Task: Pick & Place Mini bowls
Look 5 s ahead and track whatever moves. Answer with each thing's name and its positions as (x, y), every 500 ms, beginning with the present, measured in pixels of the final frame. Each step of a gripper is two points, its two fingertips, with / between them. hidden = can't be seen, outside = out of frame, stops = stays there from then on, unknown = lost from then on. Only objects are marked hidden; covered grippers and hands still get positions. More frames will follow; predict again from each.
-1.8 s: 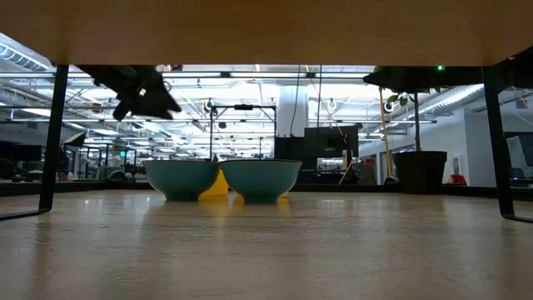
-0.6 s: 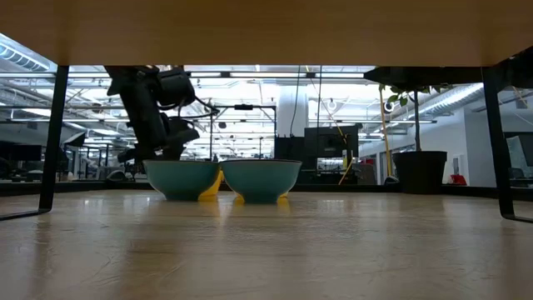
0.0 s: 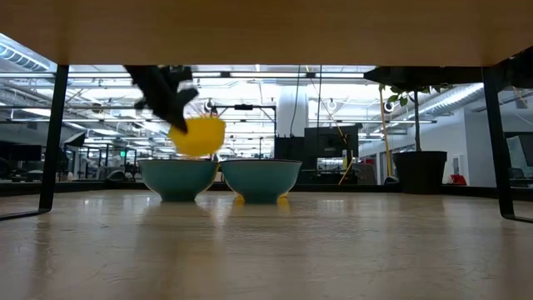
yellow mini bowl: (197, 137) (224, 74) (245, 55) (257, 58) (270, 60) (272, 57) (275, 56) (272, 57) (273, 57) (277, 58) (278, 61)
left gripper: (185, 133)/(187, 130) (206, 71)/(208, 68) outside outside outside outside outside outside outside outside outside
right gripper: (364, 77)/(366, 78) (361, 61)/(364, 63) outside outside outside outside outside (288, 52)/(290, 55) outside outside outside

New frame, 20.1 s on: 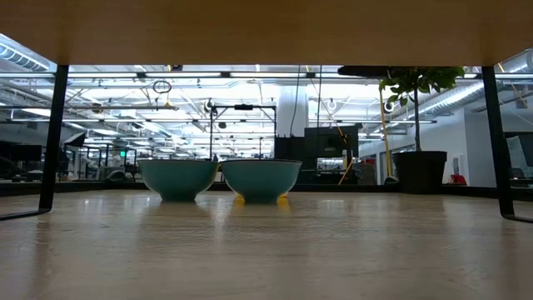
yellow mini bowl: (261, 181) (261, 181) (261, 181) (261, 181) (261, 181) (259, 181) (253, 176) (250, 131) (250, 93) (249, 76) (248, 69)
left gripper: outside outside (223, 127)/(234, 118) (225, 147)/(236, 140) (227, 168)/(239, 163) (230, 180)/(238, 177) (234, 172)/(237, 169) (236, 125)/(239, 122) outside outside outside
right gripper: (337, 71)/(340, 73) (339, 79)/(341, 82) (339, 80)/(341, 83) (340, 81)/(342, 84) (340, 83)/(343, 85) (341, 83)/(343, 86) (341, 83)/(343, 86) (341, 83)/(343, 86) (341, 83)/(343, 86) (341, 83)/(343, 86) (330, 77)/(332, 82)

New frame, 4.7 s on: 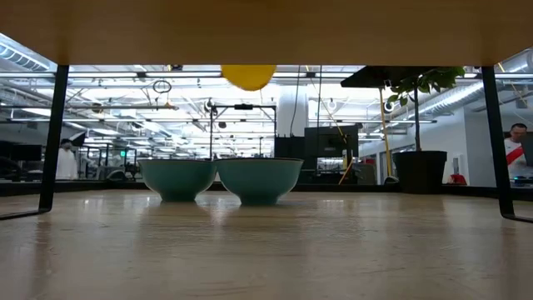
yellow mini bowl: (248, 69) (248, 68) (247, 67) (249, 66) (251, 65) (256, 65) (262, 70) (263, 77) (259, 67) hidden hidden
right gripper: (341, 83)/(343, 86) (322, 73)/(325, 79) (304, 62)/(307, 73) (291, 57)/(295, 68) (283, 56)/(286, 65) (277, 57)/(281, 65) (276, 64)/(279, 68) (274, 67)/(276, 71) (272, 58)/(273, 61) outside outside

